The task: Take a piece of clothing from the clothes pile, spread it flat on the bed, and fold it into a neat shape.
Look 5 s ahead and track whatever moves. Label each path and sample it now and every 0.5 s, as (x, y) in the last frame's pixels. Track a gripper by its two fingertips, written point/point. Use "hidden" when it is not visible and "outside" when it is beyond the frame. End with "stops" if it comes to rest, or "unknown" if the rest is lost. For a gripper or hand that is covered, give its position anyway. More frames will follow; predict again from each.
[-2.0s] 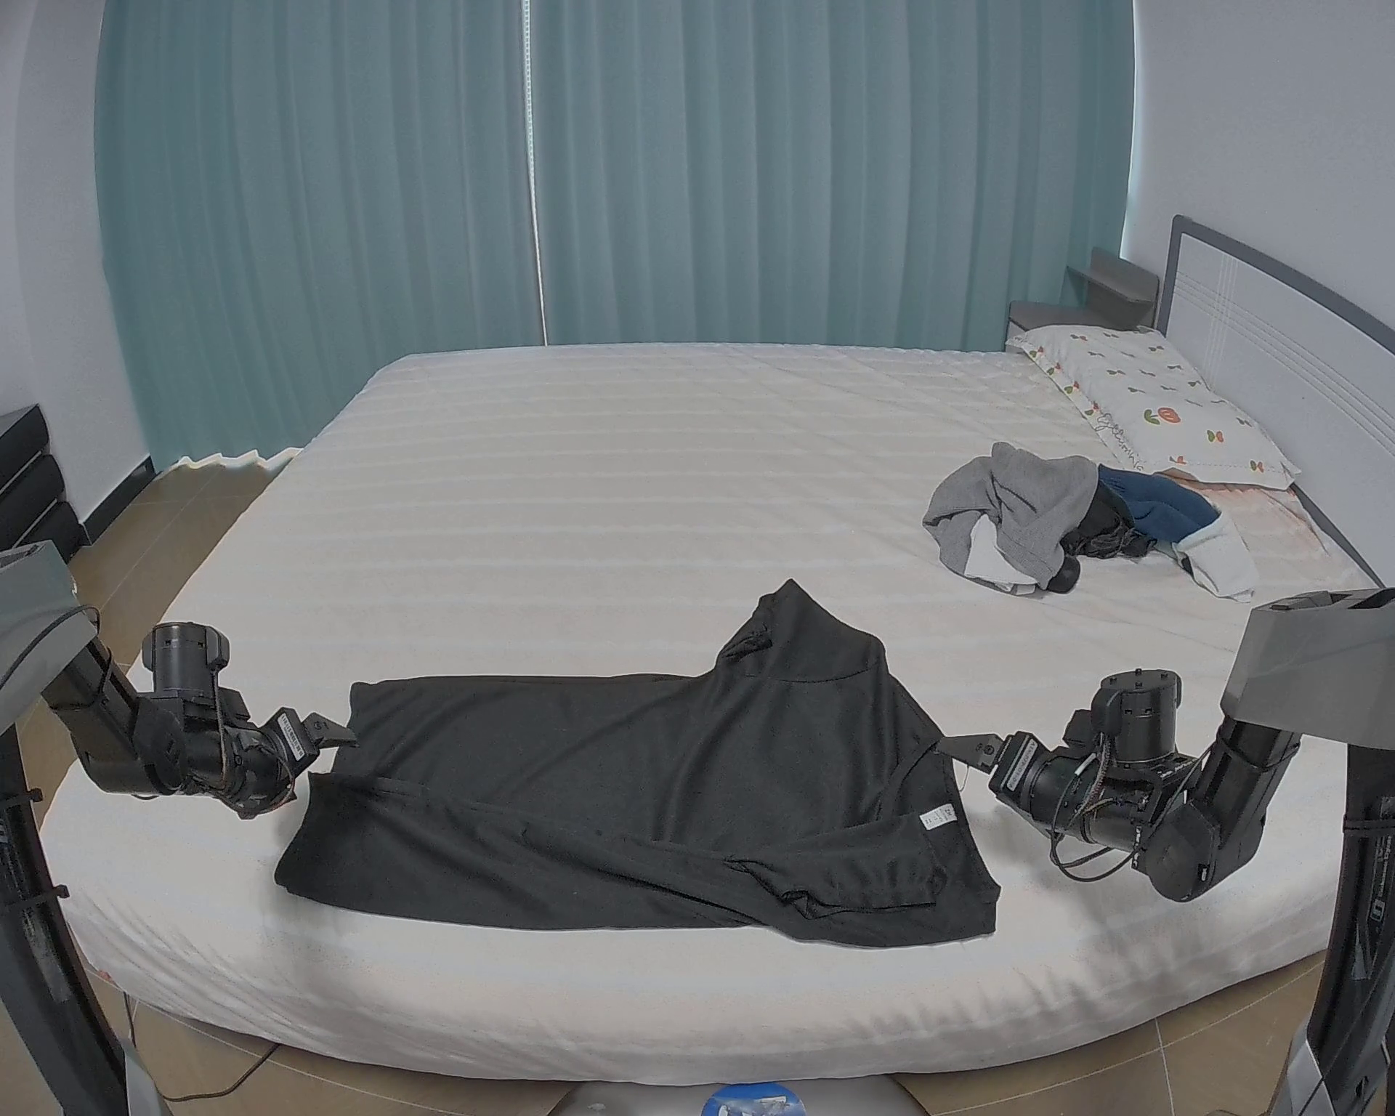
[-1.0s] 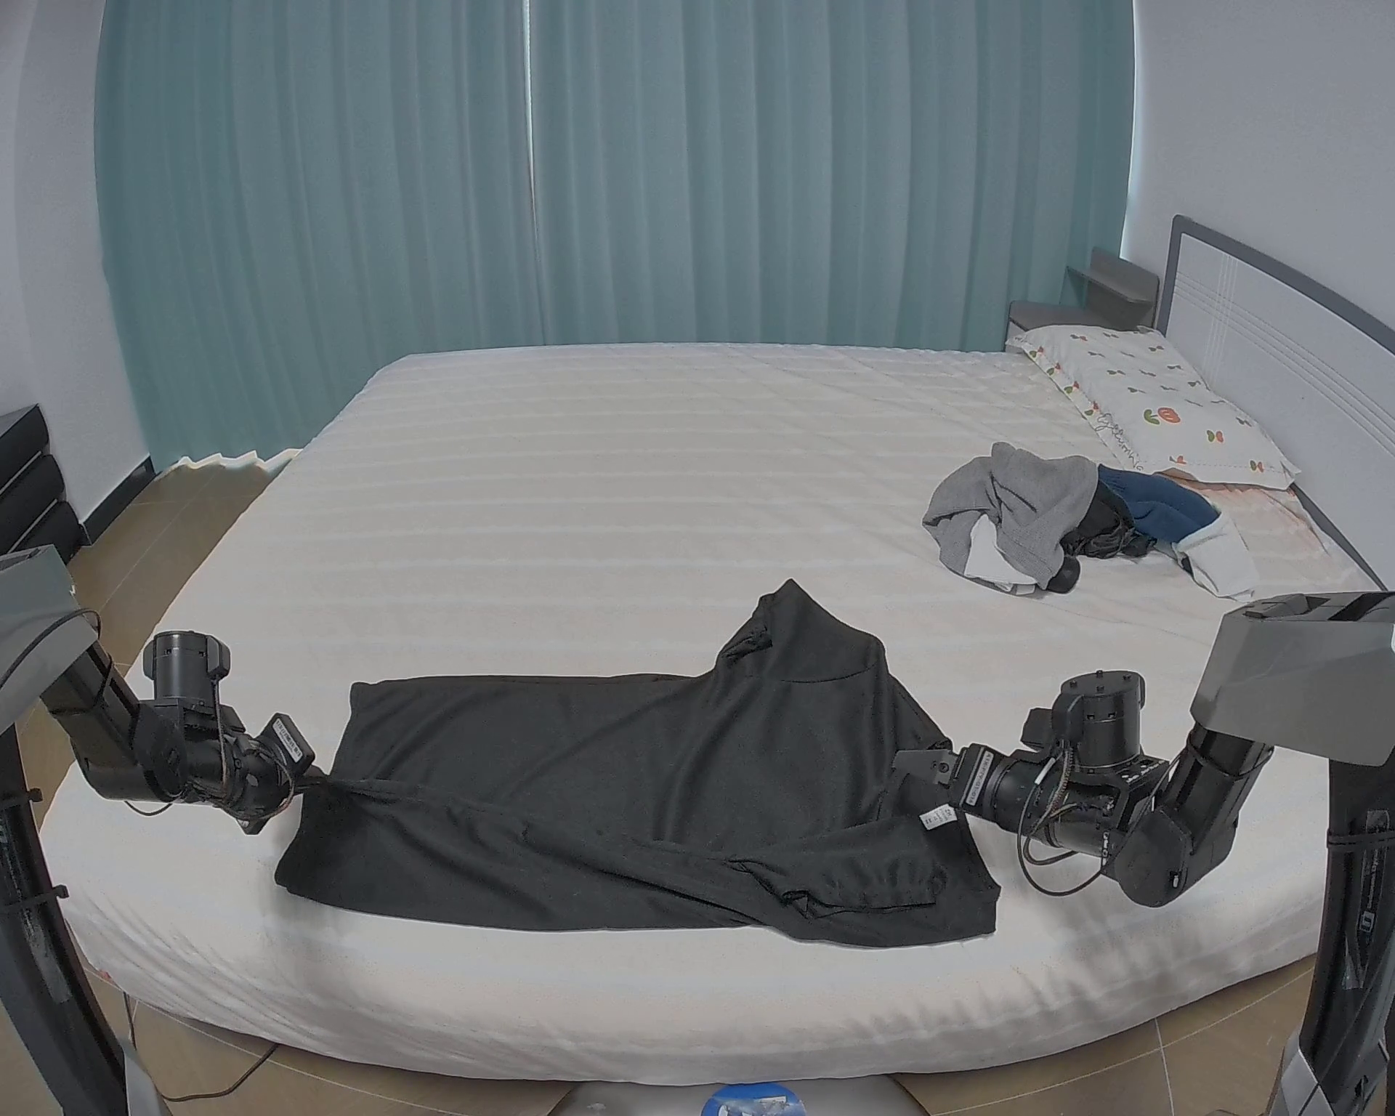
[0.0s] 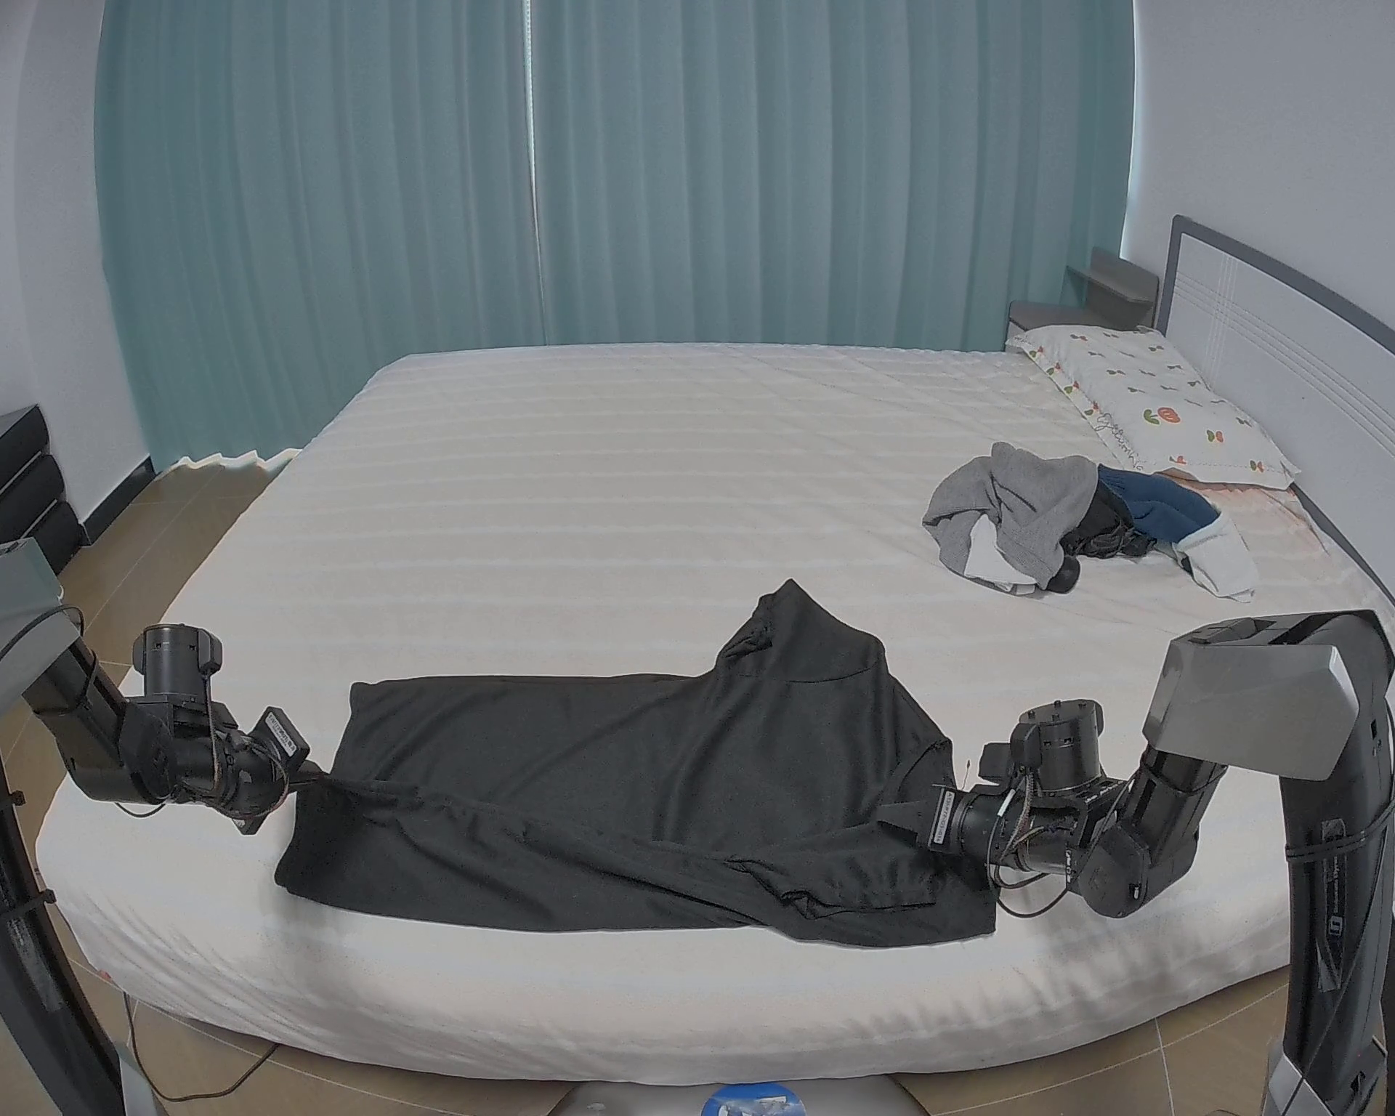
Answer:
robot's left gripper: (317, 778)/(319, 774) (313, 776)/(316, 772) (307, 765)/(310, 761) (303, 760)/(306, 756) (303, 761)/(306, 756) (303, 763)/(306, 759) (286, 779)/(289, 775) (270, 788)/(273, 785) (242, 826)/(246, 823) (230, 865)/(235, 863) (231, 842)/(235, 840)
robot's right gripper: (883, 800)/(916, 809) (915, 791)/(918, 792) (916, 766)/(959, 782) (904, 764)/(967, 787) (868, 792)/(930, 811) (909, 802)/(913, 803) (954, 792)/(957, 793) (1007, 796)/(1010, 797) (1025, 830)/(1028, 830) (1025, 866)/(1028, 866) (1010, 844)/(1013, 845)

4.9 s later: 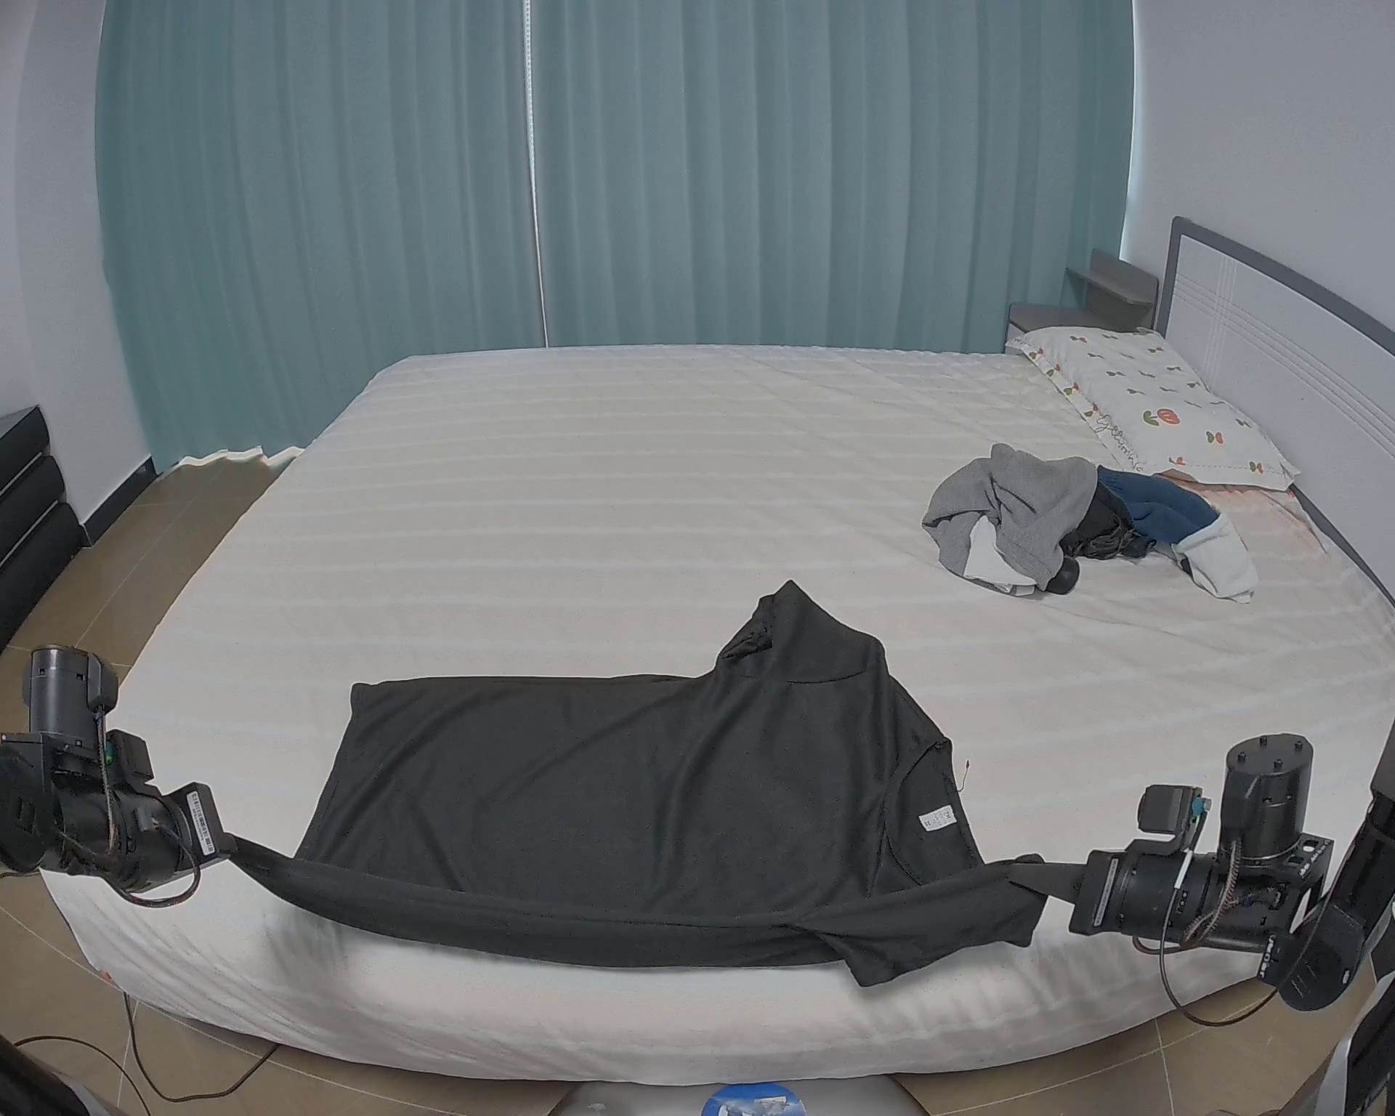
black T-shirt: (669, 813) (666, 810) (665, 809) (665, 809) (666, 809) (667, 809) (679, 820) (699, 838) (714, 852) stops
robot's left gripper: (227, 850)/(231, 848) (259, 823)/(264, 821) (297, 818)/(301, 816) (294, 833)/(329, 812) (279, 835)/(338, 773) (274, 831)/(325, 759) (271, 829)/(319, 754) (282, 829)/(329, 751) (291, 822)/(340, 745) (332, 757)/(385, 686) (380, 745)/(438, 691)
robot's right gripper: (1018, 859)/(1022, 859) (969, 808)/(972, 809) (937, 799)/(941, 799) (912, 798)/(958, 810) (940, 713)/(974, 775) (965, 715)/(991, 779) (966, 717)/(990, 783) (966, 713)/(989, 779) (967, 715)/(991, 781) (962, 726)/(988, 791) (960, 732)/(986, 796)

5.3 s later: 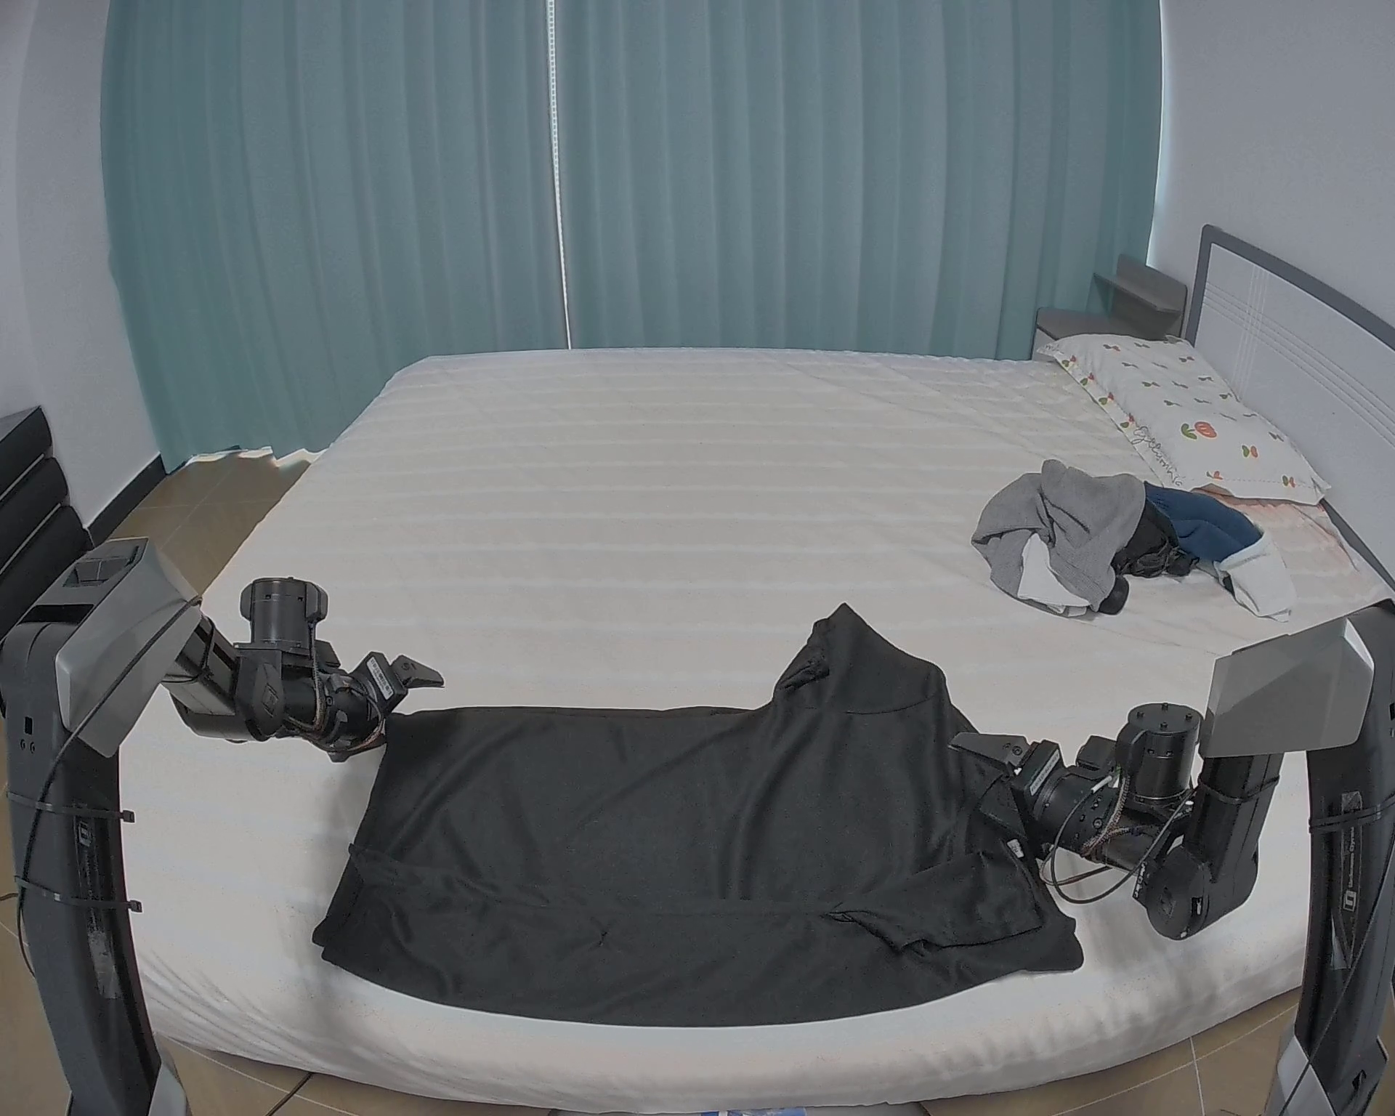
robot's left gripper: (385, 738)/(440, 683) (385, 726)/(436, 670) (392, 731)/(433, 689) (389, 689)/(392, 686) (386, 702)/(388, 699) (382, 701)/(384, 698) (379, 703)/(382, 700) (377, 703)/(380, 699) (375, 700)/(378, 697) (359, 685)/(362, 681) (349, 672)/(351, 668)
robot's right gripper: (960, 732)/(986, 797) (960, 733)/(986, 797) (960, 734)/(986, 798) (958, 737)/(985, 800) (944, 705)/(978, 766) (900, 623)/(961, 664) (883, 625)/(947, 657) (888, 629)/(949, 661) (930, 646)/(933, 648) (952, 629)/(955, 632) (975, 600)/(978, 603)

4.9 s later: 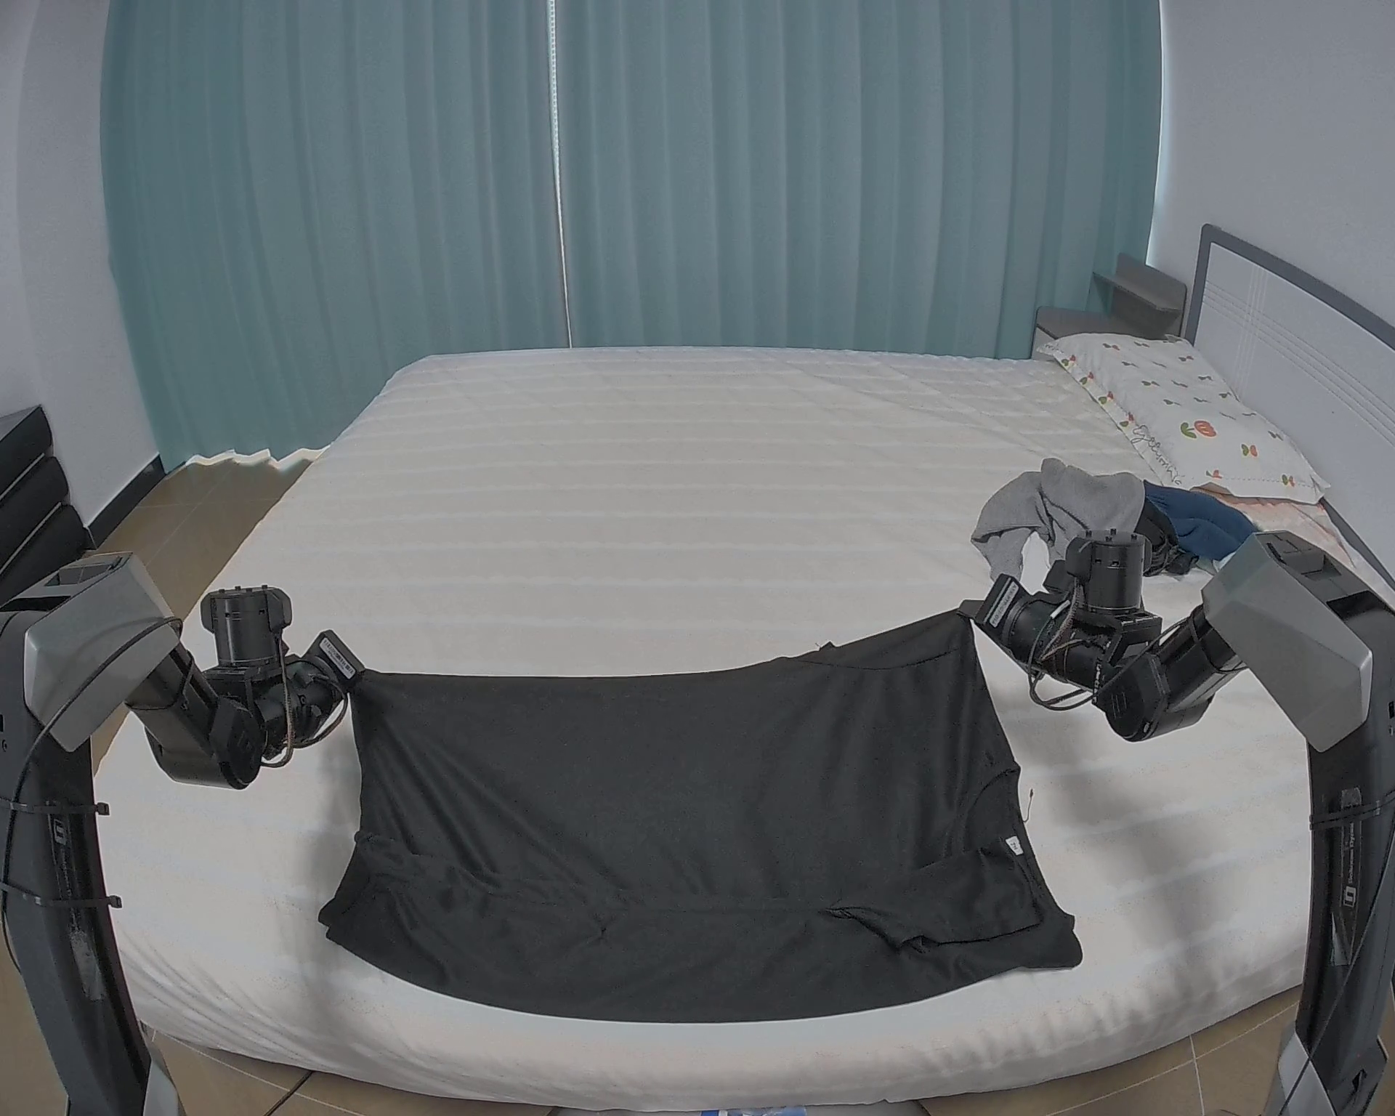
black T-shirt: (704, 830) (704, 830) (704, 837) (704, 848) (704, 860) (704, 871) (704, 881) (705, 889) stops
robot's left gripper: (350, 674)/(353, 671) (348, 673)/(350, 670) (345, 685)/(348, 682) (343, 694)/(346, 691) (343, 670)/(346, 667) (341, 705)/(345, 703) (329, 769)/(334, 768) (331, 818)/(337, 818) (290, 812)/(372, 816) (310, 791)/(378, 752) (358, 790)/(421, 740)
robot's right gripper: (971, 598)/(974, 601) (978, 609)/(981, 611) (995, 624)/(998, 626) (1003, 653)/(1005, 656) (986, 621)/(989, 624) (1010, 679)/(1013, 681) (1022, 791)/(1025, 792) (1021, 847)/(1025, 847) (990, 790)/(1059, 811) (969, 740)/(1024, 793) (965, 760)/(1015, 814)

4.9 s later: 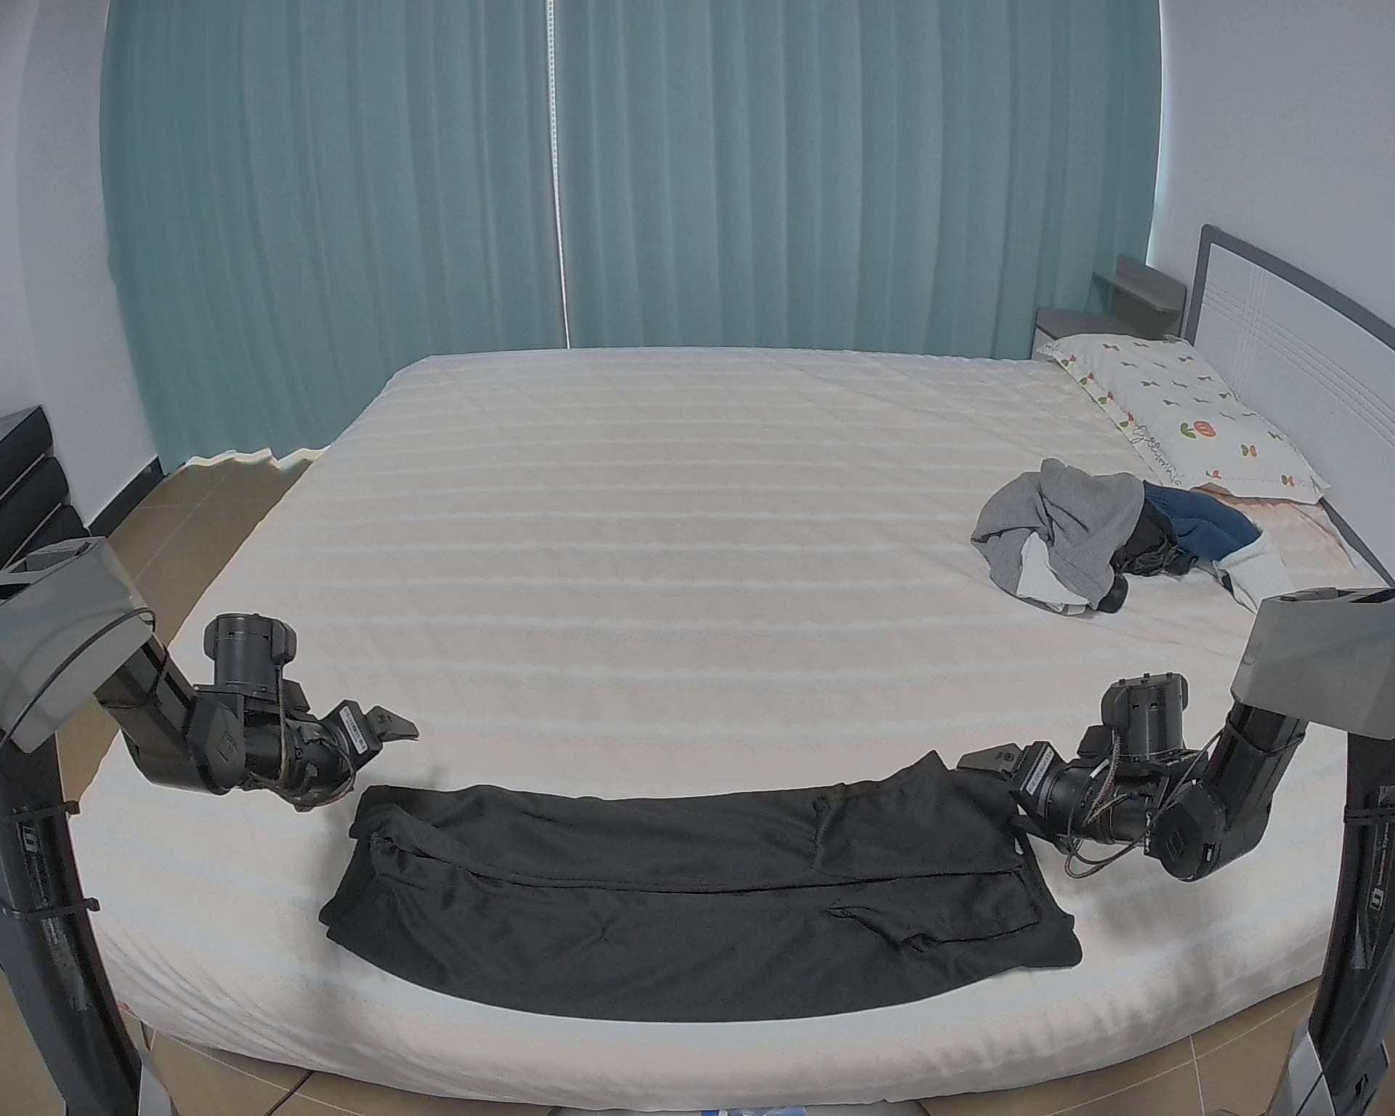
black T-shirt: (706, 896) (706, 895) (704, 893) (704, 892) (704, 890) (704, 875) (703, 852) (702, 829) stops
robot's left gripper: (350, 784)/(413, 734) (379, 793)/(405, 774) (361, 769)/(365, 766) (355, 767)/(371, 756) (325, 749)/(394, 701) (328, 851)/(393, 792) (331, 862)/(388, 797) (337, 869)/(396, 808) (348, 862)/(352, 859) (335, 872)/(338, 869) (328, 873)/(332, 871)
robot's right gripper: (964, 754)/(1015, 809) (966, 773)/(1016, 827) (968, 775)/(1018, 829) (969, 758)/(1016, 814) (986, 752)/(1035, 810) (1006, 784)/(1047, 848) (1002, 825)/(1041, 890) (994, 835)/(1035, 897) (983, 847)/(1027, 907) (972, 844)/(1024, 900) (991, 849)/(1013, 873)

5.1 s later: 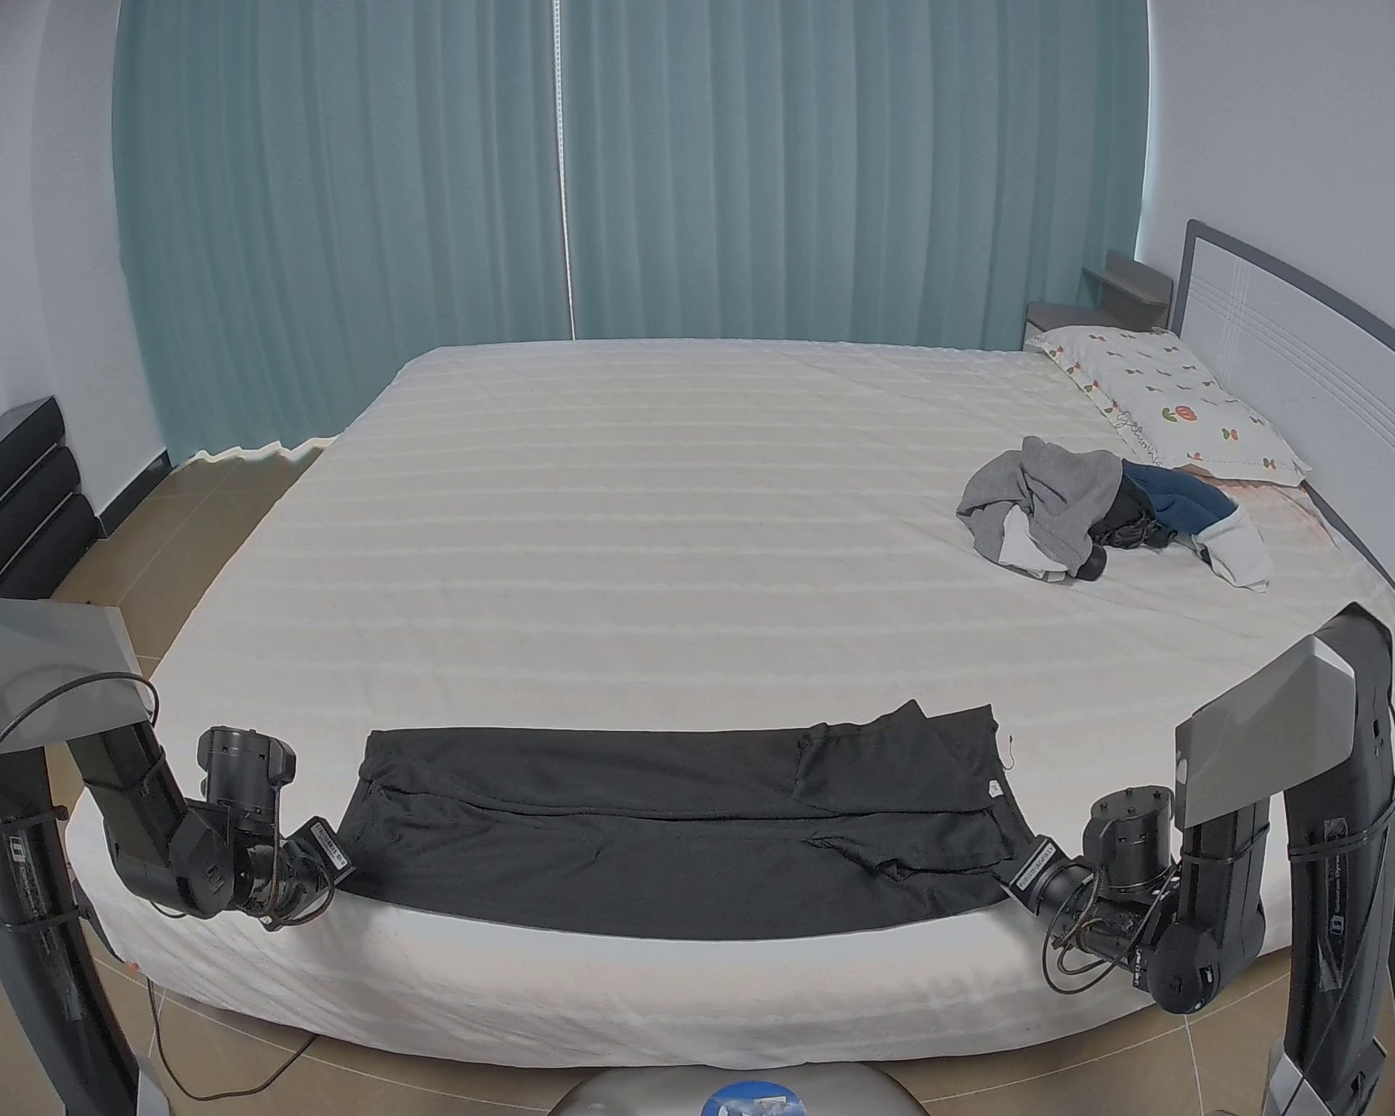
robot's left gripper: (328, 878)/(332, 875) (323, 893)/(326, 890) (319, 912)/(323, 910) (286, 928)/(356, 891) (290, 877)/(353, 820) (344, 850)/(399, 784) (361, 856)/(407, 804) (356, 838)/(359, 834) (350, 832)/(353, 828) (349, 836)/(352, 832) (346, 820)/(348, 816)
robot's right gripper: (1003, 858)/(1009, 865) (1024, 867)/(1027, 871) (1035, 877)/(1038, 881) (1008, 856)/(1060, 903) (1046, 803)/(1094, 860) (1040, 803)/(1078, 868) (1033, 819)/(1073, 883) (1033, 822)/(1073, 885) (1035, 806)/(1075, 871) (982, 830)/(1024, 896) (922, 846)/(971, 906)

